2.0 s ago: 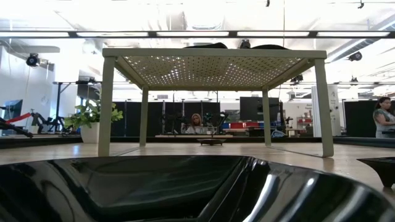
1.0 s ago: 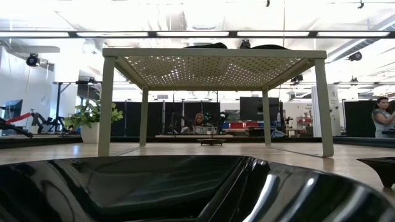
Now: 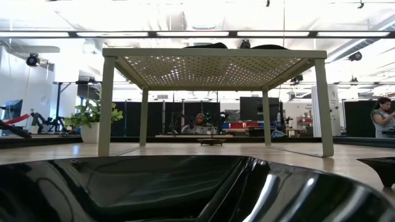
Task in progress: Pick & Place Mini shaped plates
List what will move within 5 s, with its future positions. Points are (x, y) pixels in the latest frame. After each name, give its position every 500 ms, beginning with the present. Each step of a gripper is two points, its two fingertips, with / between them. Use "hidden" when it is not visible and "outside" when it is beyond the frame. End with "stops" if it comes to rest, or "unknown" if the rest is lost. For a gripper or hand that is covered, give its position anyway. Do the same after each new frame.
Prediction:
black square mini plate: hidden (165, 0) (188, 10) (206, 22) (203, 32) (202, 33) (209, 34) (214, 39) (211, 47) (207, 48) (207, 48)
robot's left gripper: outside outside (195, 17)/(195, 17) (200, 28)/(200, 28) (196, 33)/(199, 30) (196, 34)/(199, 31) (204, 36)/(204, 36) (201, 44)/(203, 43) (198, 36)/(202, 32) (186, 3)/outside outside

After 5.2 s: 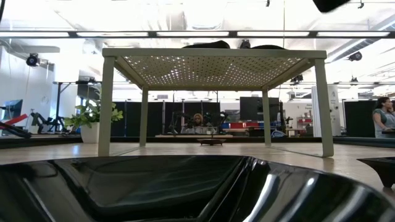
small black tapered dish: (393, 171) (393, 171) (393, 171) (393, 171) (393, 170) (392, 166) (371, 128) (322, 25) hidden (199, 0) (191, 0)
robot's right gripper: outside outside outside/(392, 109) outside/(394, 155) outside/(392, 162) outside outside (312, 12)/(312, 12) outside outside outside

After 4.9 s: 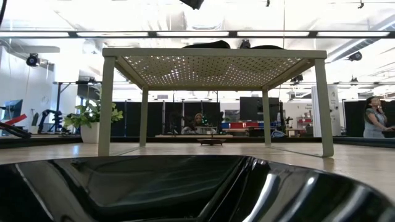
small black tapered dish: (191, 0) (191, 0) (189, 0) (187, 0) (181, 0) (166, 6) (155, 31) (151, 48) hidden hidden hidden
robot's left gripper: outside outside outside outside outside outside (146, 32)/(146, 32) (147, 49)/(147, 49) (147, 50)/(148, 49) (155, 28)/(157, 24) (144, 41)/(145, 40)

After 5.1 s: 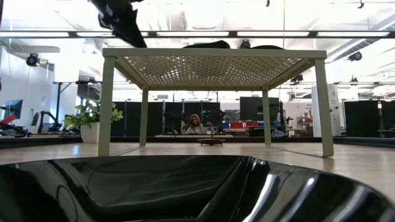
robot's left gripper: (143, 47)/(144, 46) (143, 64)/(144, 63) (146, 55)/(147, 54) (146, 59)/(147, 58) (137, 30)/(137, 28) outside outside outside outside stops
robot's right gripper: outside outside outside outside outside outside outside (240, 38)/(238, 40) (207, 73)/(195, 83) (195, 113)/(181, 120) (189, 115)/(176, 122)

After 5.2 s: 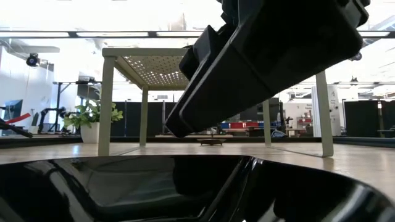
glossy black curved mini plate: (176, 199) (176, 199) (178, 198) (177, 193) (154, 178) (225, 43) hidden hidden (256, 37) (259, 43) (267, 50)
robot's right gripper: (192, 120)/(179, 127) (201, 132)/(187, 137) (206, 136)/(192, 142) (228, 167)/(212, 169) (220, 170)/(219, 170) (234, 47)/(234, 47) outside (276, 14)/(277, 14) (282, 31)/(282, 31) (282, 31)/(282, 31) (280, 27)/(283, 31)

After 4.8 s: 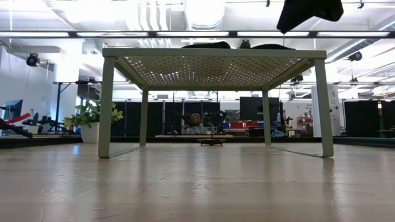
robot's left gripper: outside outside outside (154, 25)/(155, 23) (169, 71)/(170, 70) (171, 83)/(172, 81) (172, 81)/(172, 80) stops
robot's right gripper: (280, 30)/(283, 32) (274, 11)/(275, 12) (269, 23)/(269, 23) (247, 36)/(247, 36) (236, 77)/(237, 77) (228, 96)/(228, 96) (225, 104)/(225, 104) (225, 110)/(225, 110) (219, 107)/(219, 107) (211, 108)/(211, 108) (207, 123)/(207, 123)

